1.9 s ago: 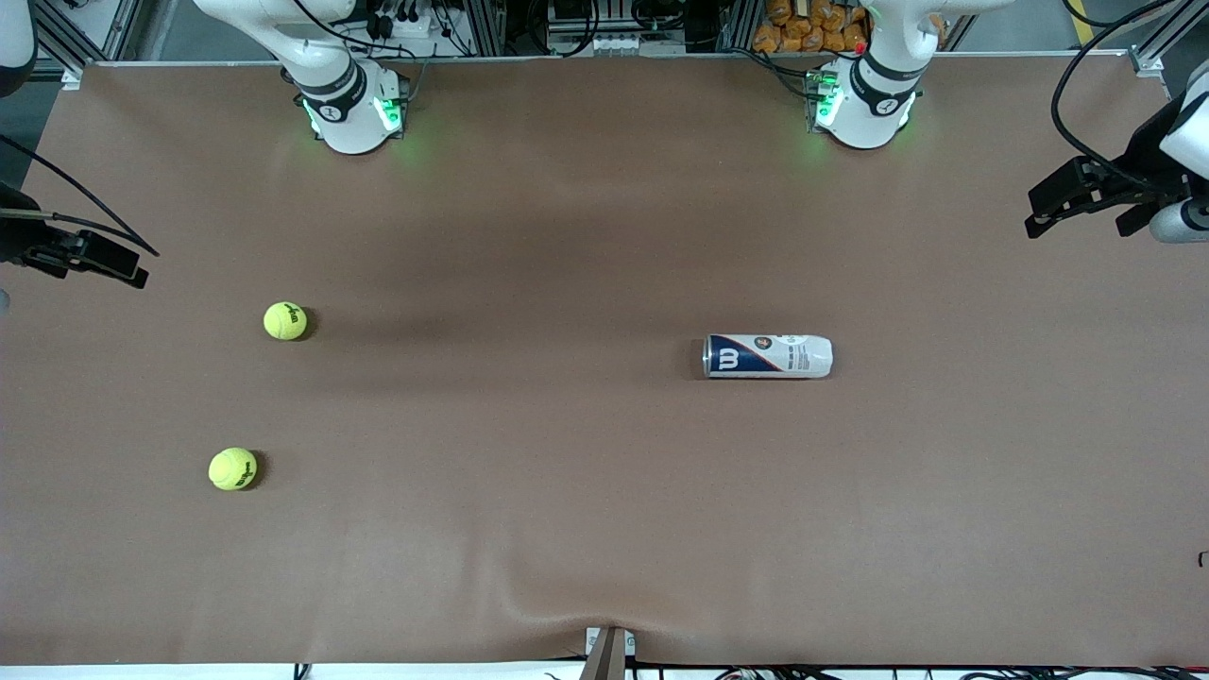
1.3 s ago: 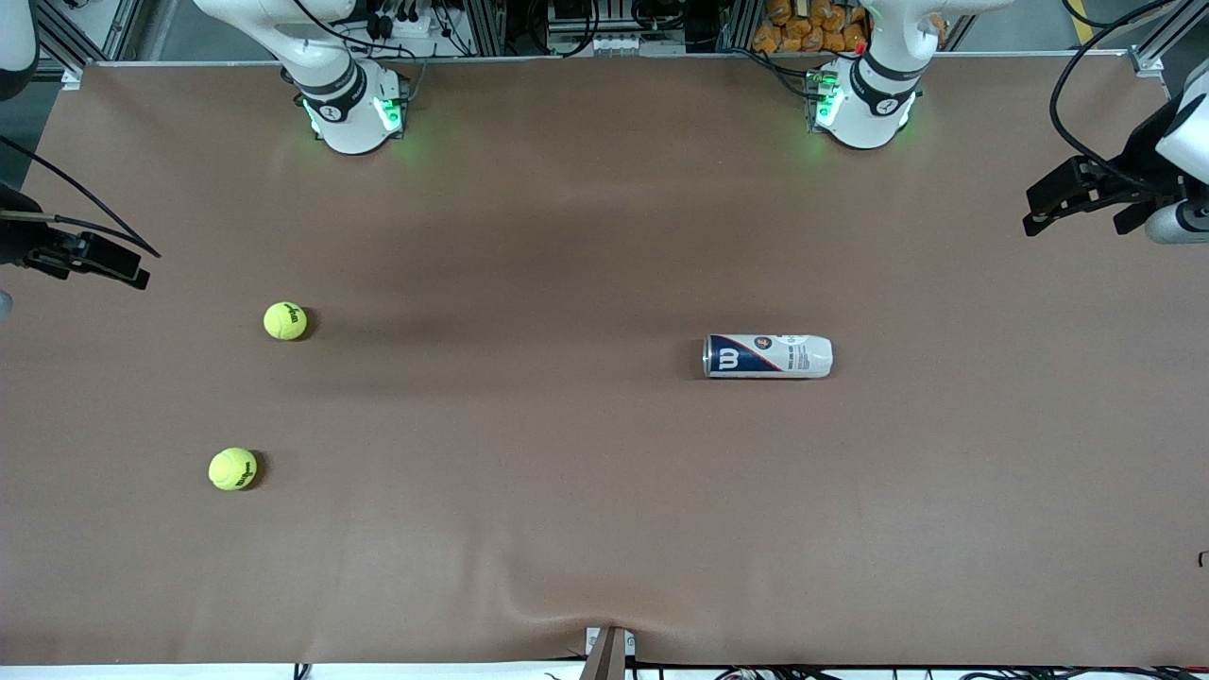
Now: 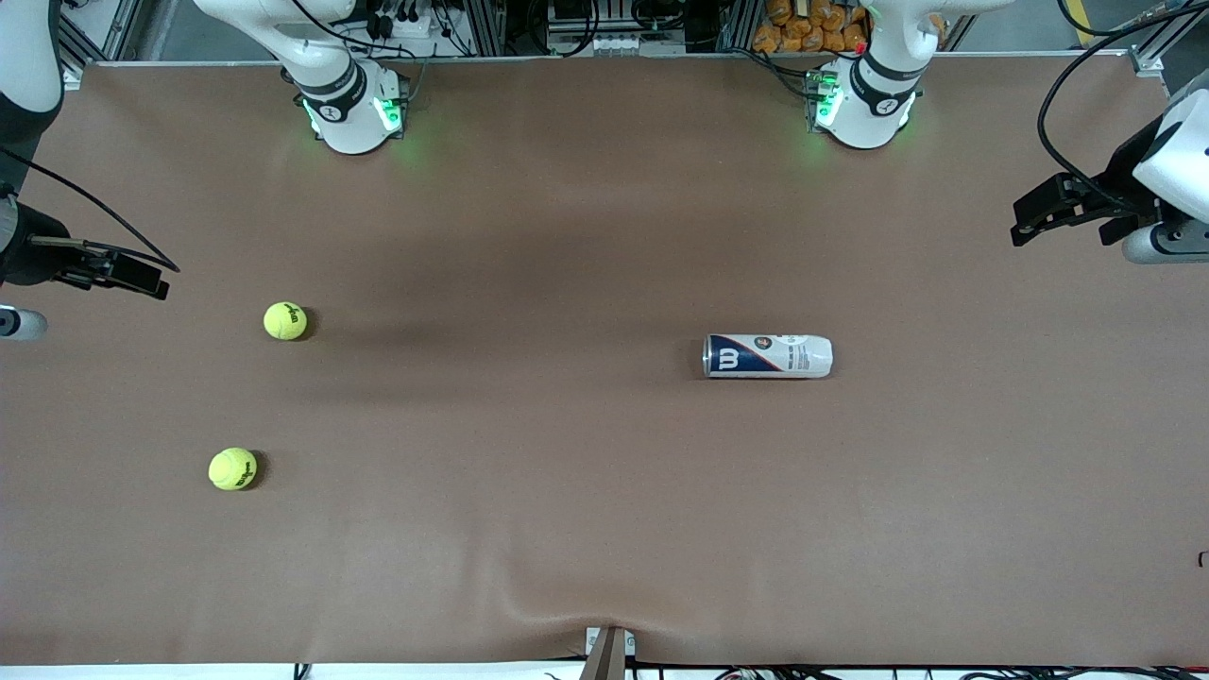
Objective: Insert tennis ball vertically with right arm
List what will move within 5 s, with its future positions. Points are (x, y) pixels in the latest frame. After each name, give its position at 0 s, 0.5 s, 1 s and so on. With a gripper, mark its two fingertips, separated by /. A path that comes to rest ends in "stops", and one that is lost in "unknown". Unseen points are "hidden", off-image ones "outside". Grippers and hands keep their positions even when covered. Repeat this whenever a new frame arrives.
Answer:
robot's left gripper: (1017, 239)/(1099, 236) (1017, 240)/(1099, 237) (994, 242)/(1075, 242) (927, 246)/(1005, 253) (823, 255)/(892, 276) (782, 266)/(831, 302) (759, 276)/(785, 321) (785, 305)/(794, 359) (799, 320)/(799, 375) (810, 322)/(805, 375) (808, 316)/(812, 368)
robot's right gripper: (95, 283)/(164, 292) (101, 283)/(169, 292) (101, 283)/(169, 291) (104, 284)/(171, 292) (105, 284)/(172, 293) (115, 291)/(180, 299) (126, 297)/(190, 305) (134, 293)/(197, 301) (143, 297)/(204, 306) (162, 305)/(221, 314) (188, 307)/(243, 316)

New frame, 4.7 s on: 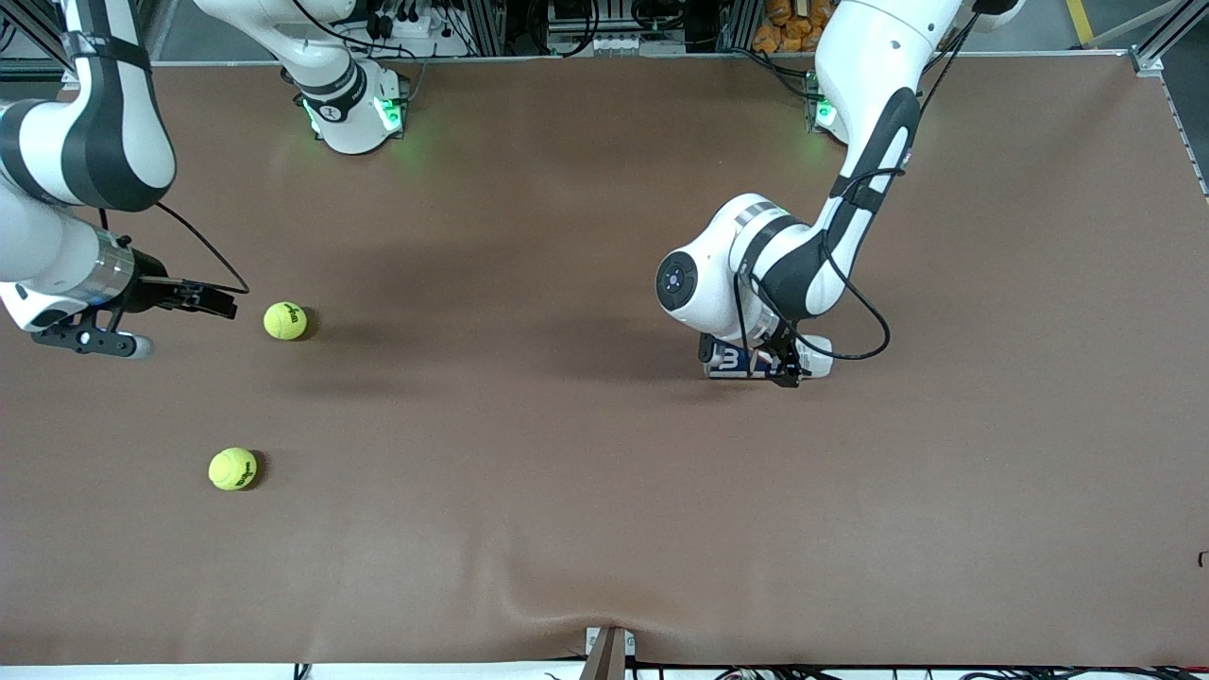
white and blue tennis ball can: (767, 355) (767, 355) (767, 355) (767, 355) (767, 355) (767, 355) (767, 355) (755, 360) (692, 368) (601, 387) (572, 386)
yellow tennis ball: (285, 321) (285, 321) (285, 321) (285, 321) (285, 321) (285, 321) (285, 321) (277, 324) (248, 315) (212, 305) (241, 298)
robot's left gripper: (810, 319)/(806, 372) (805, 313)/(812, 363) (802, 316)/(806, 364) (801, 322)/(807, 370) (802, 328)/(809, 375) (797, 333)/(803, 377) (797, 338)/(802, 376) (795, 344)/(799, 378) (724, 351)/(730, 385) (617, 384)/(626, 417) (567, 393)/(583, 424)
robot's right gripper: (174, 304)/(231, 312) (200, 313)/(253, 321) (225, 315)/(275, 324) (243, 321)/(290, 330) (260, 315)/(304, 324) (264, 319)/(308, 327) (273, 322)/(303, 328) (265, 325)/(296, 332) (235, 317)/(268, 324) (191, 305)/(229, 312) (164, 301)/(204, 307)

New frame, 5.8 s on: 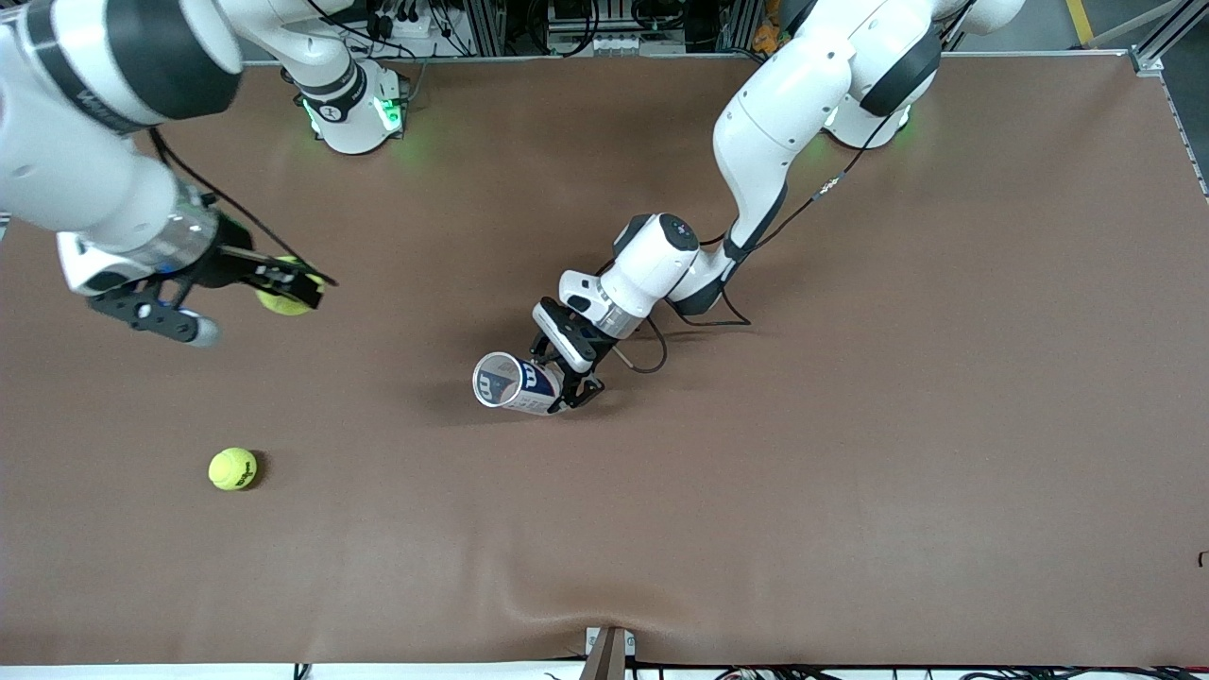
yellow tennis ball: (289, 285) (414, 303) (502, 343) (518, 364) (525, 359) (540, 372) (548, 380) stops
robot's right gripper: (275, 286)/(316, 300) (398, 297)/(435, 319) (489, 336)/(521, 361) (502, 355)/(534, 377) (503, 355)/(536, 378) (503, 343)/(549, 376) (477, 357)/(522, 392) (277, 409)/(328, 440) (192, 444)/(245, 468) (189, 466)/(240, 485) (207, 460)/(254, 480)

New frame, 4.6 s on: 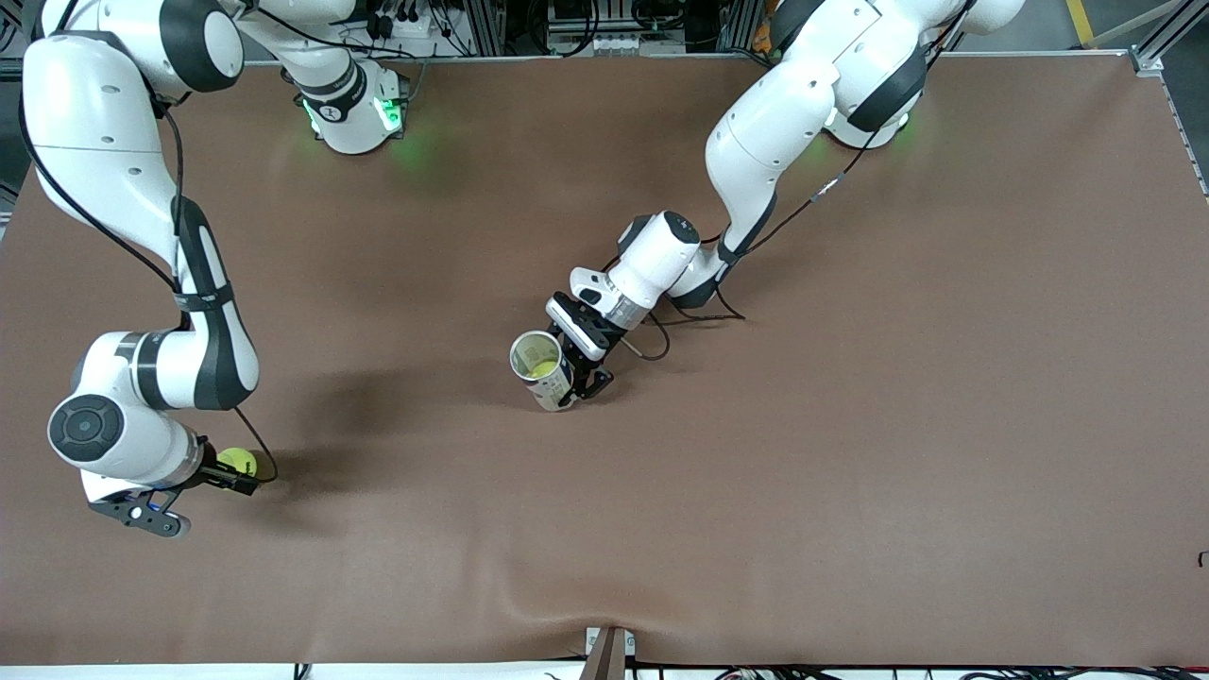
yellow tennis ball: (232, 468) (232, 468) (232, 468) (241, 463) (281, 437) (379, 377) (511, 345) (535, 357) stops
robot's right gripper: (195, 466)/(245, 485) (205, 460)/(251, 480) (209, 461)/(254, 480) (223, 464)/(255, 478) (258, 429)/(293, 443) (368, 369)/(405, 387) (516, 330)/(548, 353) (520, 346)/(553, 368) (513, 340)/(554, 368) (481, 345)/(528, 378) (345, 354)/(401, 383)

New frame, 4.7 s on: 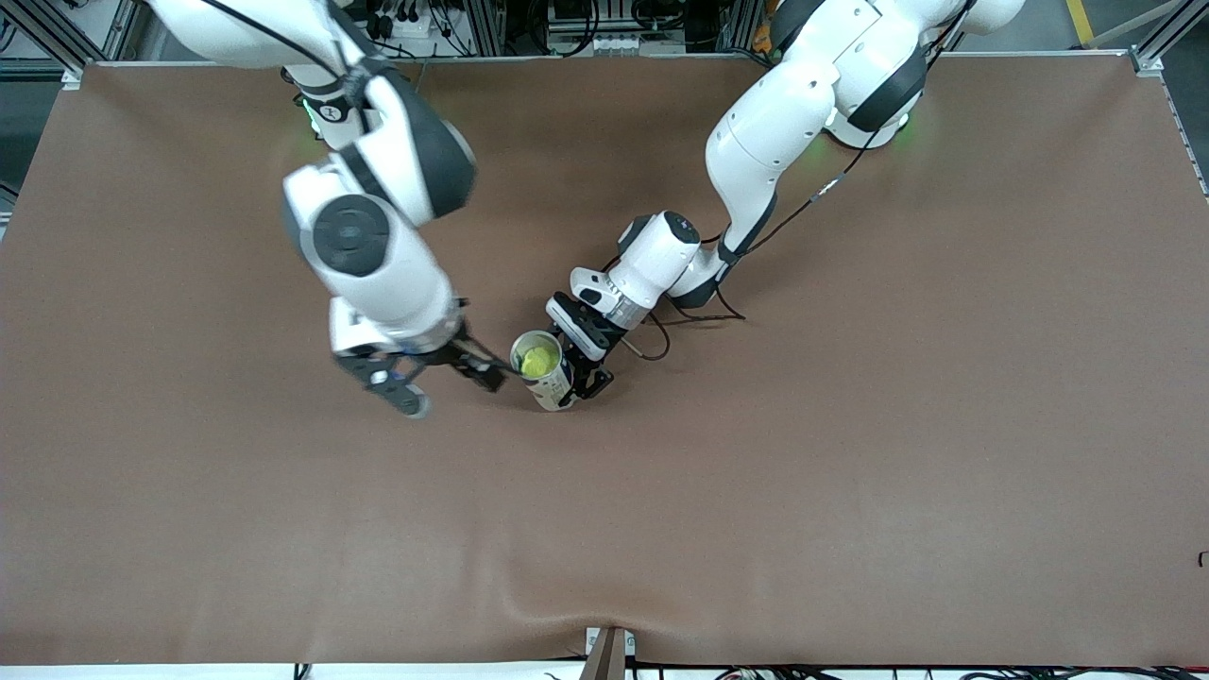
robot's left gripper: (537, 379)/(559, 405) (537, 379)/(559, 405) (537, 379)/(559, 405) (537, 379)/(560, 405) (543, 367)/(573, 402) (549, 360)/(581, 394) (595, 355)/(631, 388) (680, 384)/(723, 416) (767, 398)/(817, 431) (826, 385)/(887, 412) (869, 345)/(940, 366)
robot's right gripper: (442, 349)/(490, 382) (307, 349)/(366, 375) (179, 329)/(251, 341) (101, 266)/(176, 273) (81, 233)/(161, 231) (70, 228)/(148, 232) (69, 234)/(146, 238) (70, 261)/(147, 262) stops

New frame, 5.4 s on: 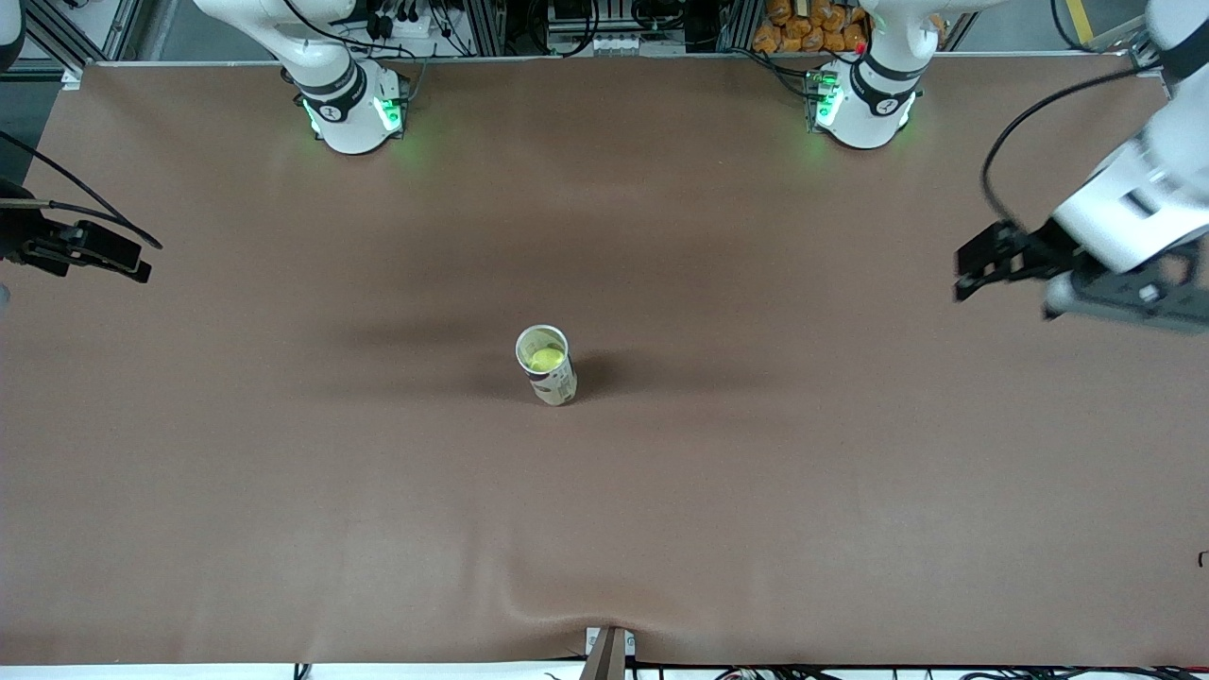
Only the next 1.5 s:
robot's left gripper: (954, 299)/(1036, 315) (1011, 250)/(1098, 260) (1024, 214)/(1107, 218) (994, 211)/(1076, 211)
robot's right gripper: (71, 270)/(146, 275) (71, 268)/(146, 274) (57, 249)/(134, 254) (55, 246)/(132, 252)

